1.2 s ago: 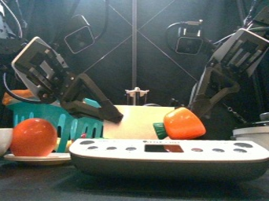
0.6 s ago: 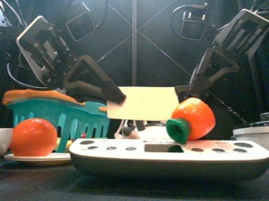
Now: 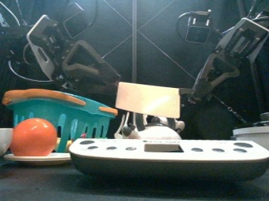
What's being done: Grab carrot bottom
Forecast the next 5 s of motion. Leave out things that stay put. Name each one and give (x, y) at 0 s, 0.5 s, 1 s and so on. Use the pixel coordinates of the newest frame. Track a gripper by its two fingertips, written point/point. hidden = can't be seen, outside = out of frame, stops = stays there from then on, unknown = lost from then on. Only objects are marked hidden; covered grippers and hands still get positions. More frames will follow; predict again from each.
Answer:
toy cleaver with black handle: (153, 99) (165, 97) (177, 94) (201, 117) hidden hidden hidden hidden hidden hidden hidden
left gripper: (120, 78)/(118, 89) (107, 67)/(108, 80) (94, 56)/(98, 70) (92, 55)/(96, 69) (92, 56)/(96, 69) (98, 65)/(100, 77) (108, 79)/(108, 90) (118, 93)/(116, 102) (127, 103)/(124, 110) (112, 115)/(110, 118) (96, 116)/(94, 120)
right gripper: (189, 97)/(194, 102) (198, 91)/(202, 97) (207, 86)/(211, 91) (224, 110)/(228, 114) (230, 124)/(235, 129) (228, 121)/(233, 127) (225, 118)/(230, 124) (223, 116)/(228, 122) (224, 119)/(229, 125) stops

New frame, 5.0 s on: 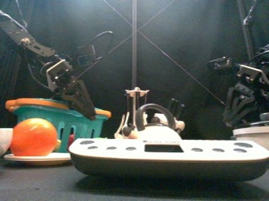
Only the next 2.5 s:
left gripper: (95, 116)/(93, 120) (119, 125)/(116, 130) (126, 138)/(123, 142) (122, 144)/(119, 146) (120, 144)/(117, 146) (118, 144)/(115, 146)

